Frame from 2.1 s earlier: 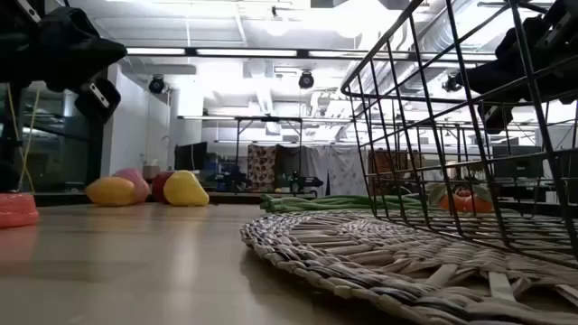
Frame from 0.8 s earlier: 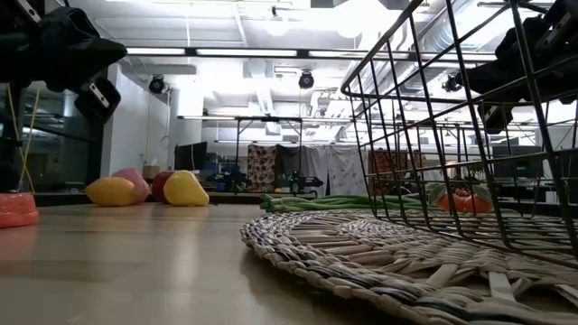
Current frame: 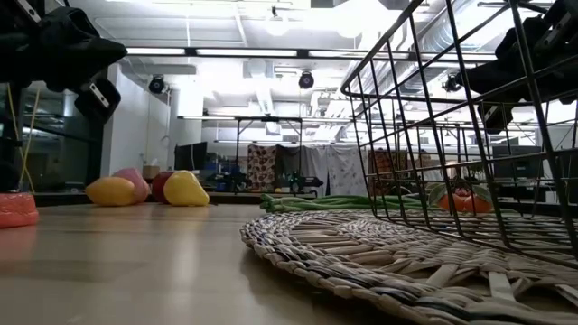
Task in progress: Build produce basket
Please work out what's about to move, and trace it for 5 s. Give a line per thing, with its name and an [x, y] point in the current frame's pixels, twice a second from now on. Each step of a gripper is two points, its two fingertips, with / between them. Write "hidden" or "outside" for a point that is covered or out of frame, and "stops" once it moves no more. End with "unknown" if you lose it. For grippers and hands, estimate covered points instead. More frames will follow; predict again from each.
robot's right gripper: [459, 81]/[459, 81] [459, 81]/[459, 81] [455, 24]/[455, 24] [446, 46]/[451, 57] [457, 123]/[483, 130] [447, 160]/[472, 163] [457, 174]/[470, 175] [455, 175]/[465, 174] [460, 186]/[470, 186] [456, 183]/[466, 184] [463, 183]/[474, 184]

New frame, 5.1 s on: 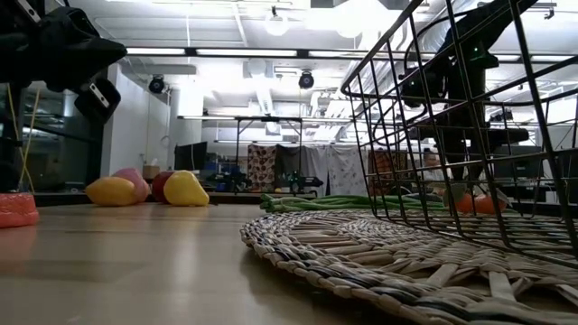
oranges with leafy stem: [475, 200] [476, 200] [476, 200] [476, 200] [476, 199] [464, 172] hidden [547, 92] [542, 129] [534, 162] [528, 176]
robot's right gripper: [462, 182]/[473, 182] [461, 170]/[472, 171] [464, 175]/[475, 176] [466, 175]/[477, 176] [469, 175]/[471, 175] [443, 109]/[444, 109] outside [517, 17]/[517, 17] [509, 102]/[510, 103] [506, 119]/[514, 120] [458, 8]/[473, 35]

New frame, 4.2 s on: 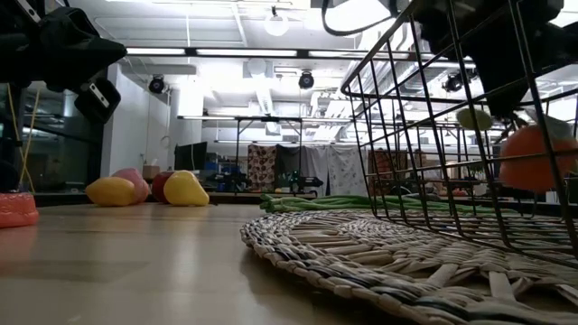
oranges with leafy stem: [538, 153] [532, 168] [525, 182] [518, 196] stops
robot's left gripper: [122, 55]/[122, 54] [122, 55]/[122, 54] [122, 55]/[122, 54] [122, 55]/[122, 54] [134, 55]/[133, 55] [139, 33]/[138, 32] outside [182, 0]/outside outside outside outside
robot's right gripper: [507, 116]/[509, 117] [493, 112]/[516, 118] [451, 15]/[459, 33] [393, 27]/[395, 57] [382, 1]/[375, 34] outside/[368, 23] [373, 2]/[372, 35] [400, 4]/[395, 37] [405, 6]/[400, 40] [404, 6]/[400, 40] [403, 11]/[400, 44]

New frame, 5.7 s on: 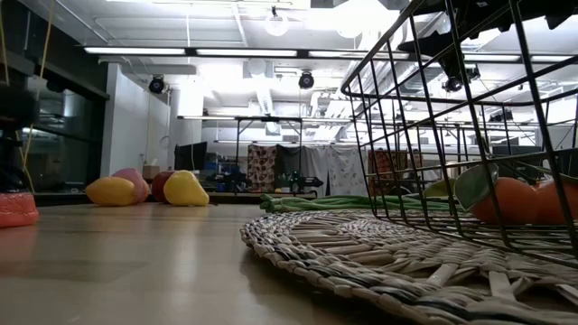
yellow banana: hidden hidden hidden hidden [23, 12] hidden [290, 2] [296, 3] [302, 5] hidden hidden
robot's left gripper: outside outside outside outside [122, 2]/outside outside [303, 7]/outside [310, 14]/outside stops
robot's right gripper: [401, 15]/[399, 46] [400, 18]/[399, 48] [400, 18]/[399, 48] [400, 17]/[399, 48] outside/[393, 27] outside/[357, 3] outside outside outside outside outside

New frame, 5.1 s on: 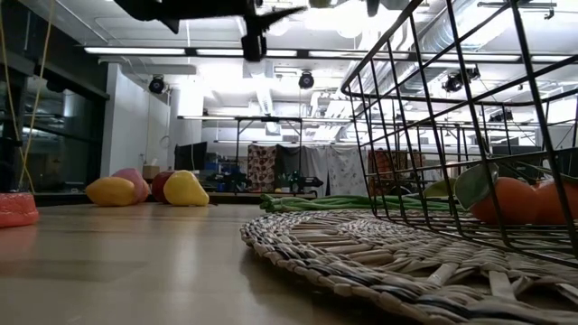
yellow banana: hidden hidden [538, 6] [540, 28] [544, 63] [545, 85] hidden hidden hidden hidden hidden
robot's left gripper: [306, 3]/outside outside outside outside outside outside outside outside outside outside outside
robot's right gripper: outside outside outside [565, 64]/[573, 80] outside outside outside outside/[511, 5] [441, 20]/[451, 52] outside/[388, 26] outside/[375, 21]

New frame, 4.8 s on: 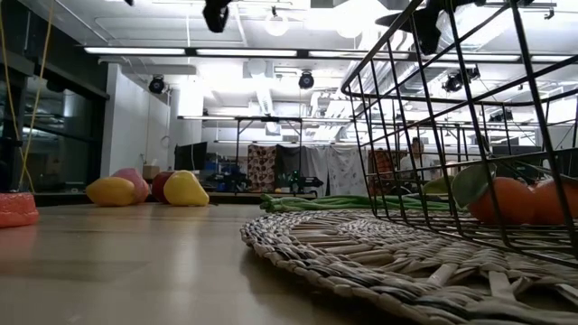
red toy food slice: [13, 209] [13, 209] [13, 209] [13, 209] [13, 209] [13, 209] [13, 209] [13, 209] [13, 209] [70, 148] [165, 47]
robot's left gripper: outside outside outside outside outside [180, 24]/outside [32, 129]/[77, 113] outside/[37, 204] outside/[28, 236] [12, 218]/[22, 218] [183, 55]/[188, 43]
robot's right gripper: outside/[376, 20] outside/[370, 8] outside outside outside outside outside outside outside outside outside/[368, 2]

